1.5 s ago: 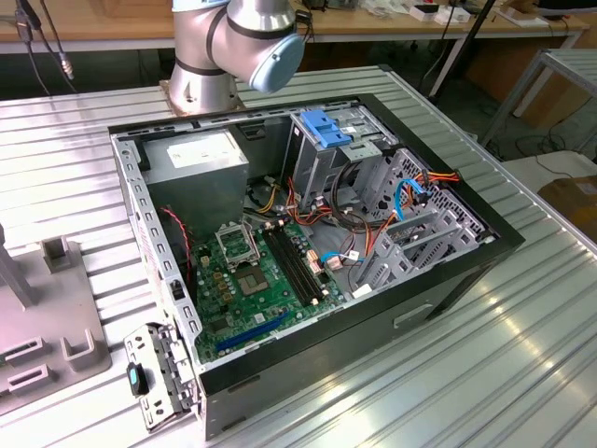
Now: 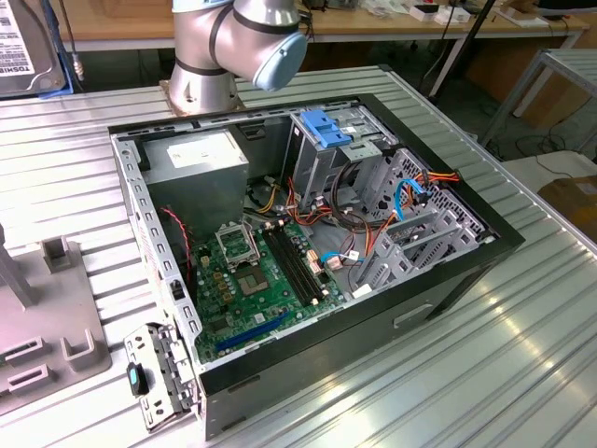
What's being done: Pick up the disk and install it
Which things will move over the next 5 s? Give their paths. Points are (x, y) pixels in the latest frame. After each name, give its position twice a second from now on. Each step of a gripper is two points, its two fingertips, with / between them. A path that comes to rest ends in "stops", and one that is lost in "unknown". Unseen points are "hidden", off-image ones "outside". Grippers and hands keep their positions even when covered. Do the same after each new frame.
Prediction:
hard disk in blue caddy: (2, 28) (14, 26) (25, 24) (37, 22) (49, 21) (73, 20) (98, 19) (121, 19) (148, 18) (174, 16) (196, 15)

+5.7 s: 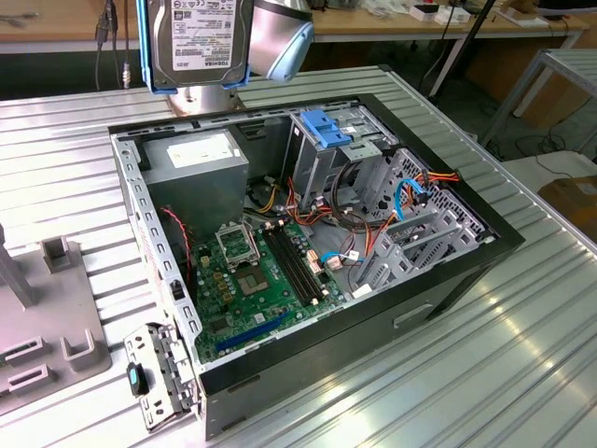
hard disk in blue caddy: (196, 15) (225, 14) (245, 14) (250, 13) (250, 13) (250, 13) (250, 13) (250, 13) (250, 13) (250, 13) (254, 16)

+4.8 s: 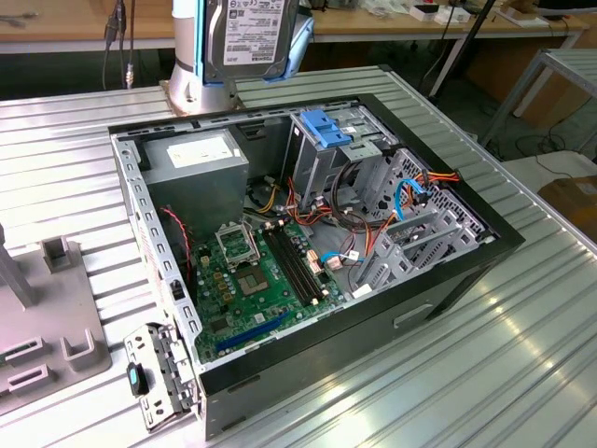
hard disk in blue caddy: (250, 13) (259, 21) (262, 27) (272, 31) (288, 33) (301, 32) (313, 34) (324, 38) (332, 38) (341, 37) (344, 39)

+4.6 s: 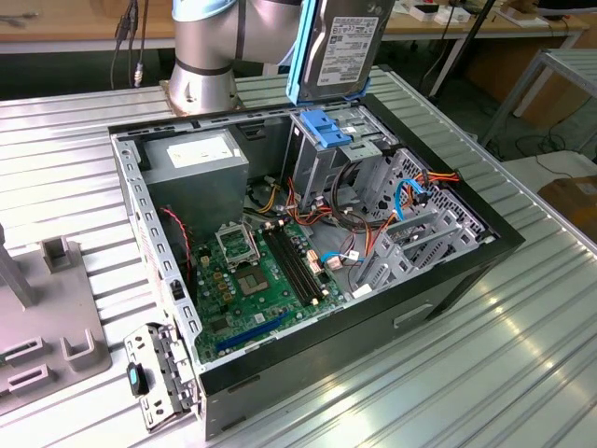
hard disk in blue caddy: (342, 37) (345, 39) (347, 41) (350, 43) (352, 45) (356, 49) (361, 49) (367, 49) (369, 49) stops

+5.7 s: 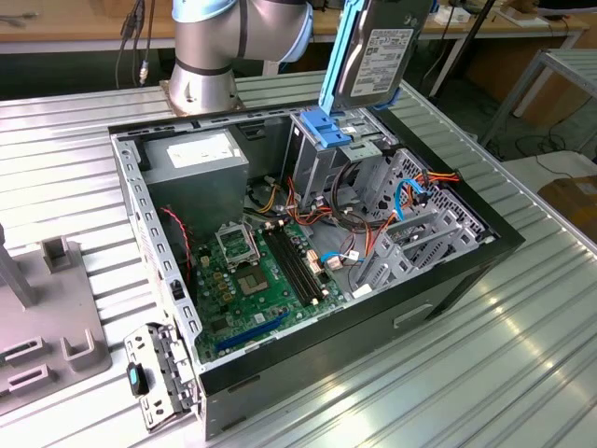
hard disk in blue caddy: (377, 49) (384, 52) (388, 54) (390, 54) (393, 55) (403, 55) (415, 54) (420, 54) stops
robot gripper: outside (397, 0)/(407, 4) (398, 0)/(408, 4) (400, 0)/(409, 5) (403, 1)/(413, 6) (414, 1)/(425, 7) (428, 1)/(439, 7) (434, 1)/(444, 7) stops

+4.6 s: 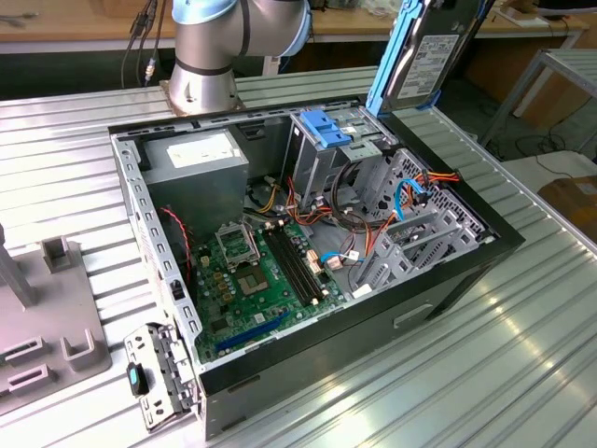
hard disk in blue caddy: (424, 54) (424, 54) (435, 61) (446, 67) (457, 74) (467, 82) (469, 83) (469, 83) (473, 88) stops
robot gripper: (437, 1)/(447, 7) (437, 1)/(447, 7) (450, 9)/(461, 16) (463, 16)/(474, 25) (476, 24)/(487, 33) (488, 31)/(500, 41) (491, 33)/(503, 43) (491, 33)/(503, 43) (495, 38)/(507, 49) stops

